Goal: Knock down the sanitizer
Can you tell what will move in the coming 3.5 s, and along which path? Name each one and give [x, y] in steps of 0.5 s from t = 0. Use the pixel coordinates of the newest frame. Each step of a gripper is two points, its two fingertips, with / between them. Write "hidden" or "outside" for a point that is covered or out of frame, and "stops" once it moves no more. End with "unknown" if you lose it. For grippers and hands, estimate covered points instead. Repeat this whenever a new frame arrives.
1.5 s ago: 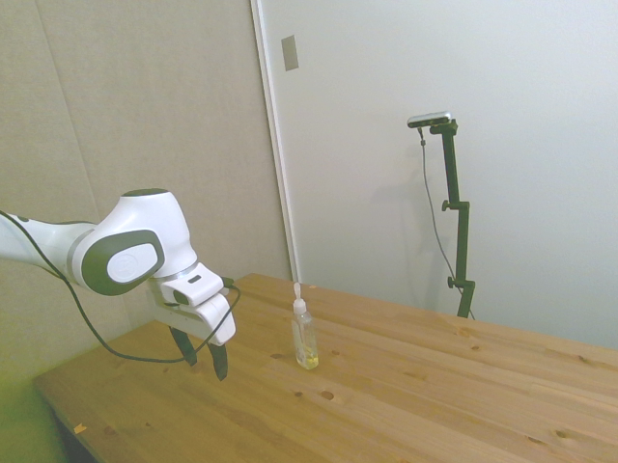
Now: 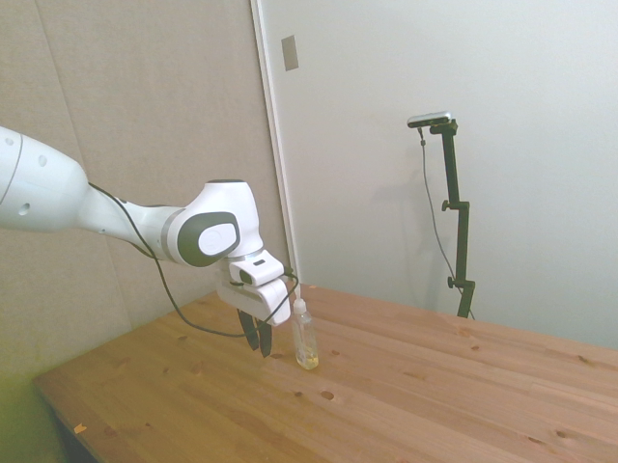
clear sanitizer pump bottle: [304, 335] [304, 335] [308, 333] [317, 331] [323, 332] [329, 333] stops
gripper: [267, 352]/[255, 344] [274, 345]/[271, 343] [289, 337]/[289, 337] [316, 325]/[316, 325] [330, 316]/[330, 316] [334, 319]/[327, 316] [324, 324]/[306, 315] [297, 330]/[273, 319]

